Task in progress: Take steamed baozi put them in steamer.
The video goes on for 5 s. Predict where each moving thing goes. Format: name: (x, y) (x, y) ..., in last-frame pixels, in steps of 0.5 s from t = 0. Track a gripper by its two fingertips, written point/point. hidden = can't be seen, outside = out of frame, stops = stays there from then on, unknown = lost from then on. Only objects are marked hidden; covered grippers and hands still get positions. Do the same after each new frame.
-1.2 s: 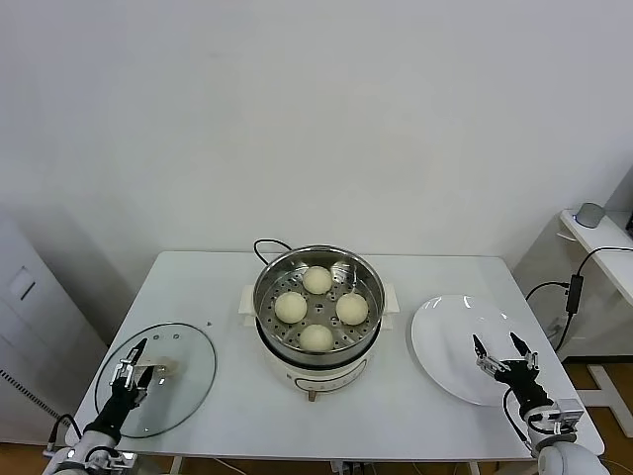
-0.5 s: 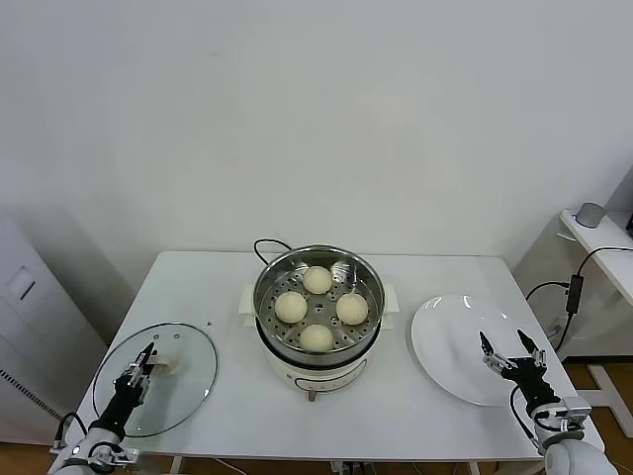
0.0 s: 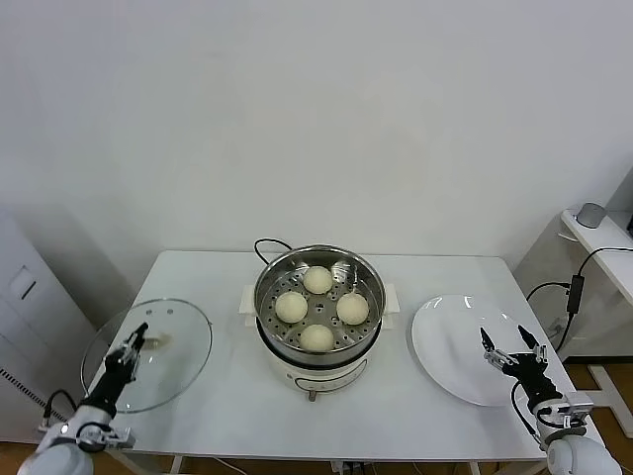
glass lid with cream handle: (146, 355) (149, 305) (195, 286) (239, 280) (279, 282) (303, 287) (315, 295) (318, 298) stops
robot's left gripper: (148, 324)/(149, 326) (148, 272)/(149, 274) (192, 245)/(193, 247) (239, 242)/(239, 244) (281, 244)/(281, 246) (303, 250)/(303, 252) (315, 256)/(315, 258) (318, 261)/(318, 263) (320, 263)/(320, 265) (316, 262)/(317, 271) (317, 265)/(335, 298)
robot's right gripper: (518, 327)/(482, 328) (517, 322)/(480, 324) (518, 318)/(481, 320) (516, 317)/(480, 319) (510, 317)/(474, 319) (508, 319)/(472, 321) (506, 321)/(470, 323) stops

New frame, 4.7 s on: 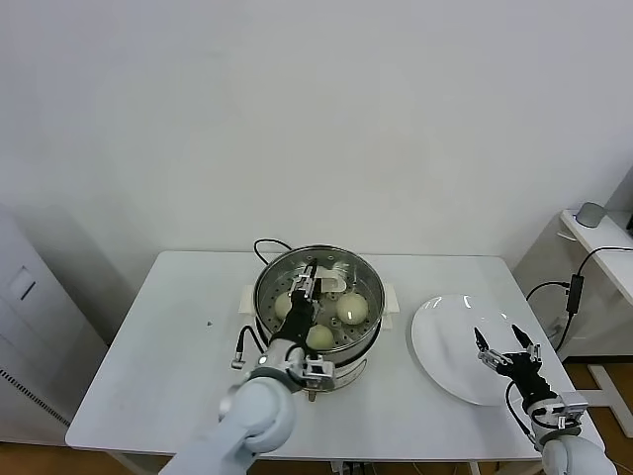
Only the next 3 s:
robot's left gripper: (315, 261)/(319, 279) (299, 252)/(332, 287) (194, 260)/(234, 270) (173, 292)/(211, 294) (179, 300)/(216, 301) (178, 304)/(214, 304) (174, 309)/(210, 309)
robot's right gripper: (512, 326)/(476, 328) (505, 321)/(470, 322) (503, 313)/(467, 313) (506, 314)/(469, 313) (508, 318)/(471, 316) stops

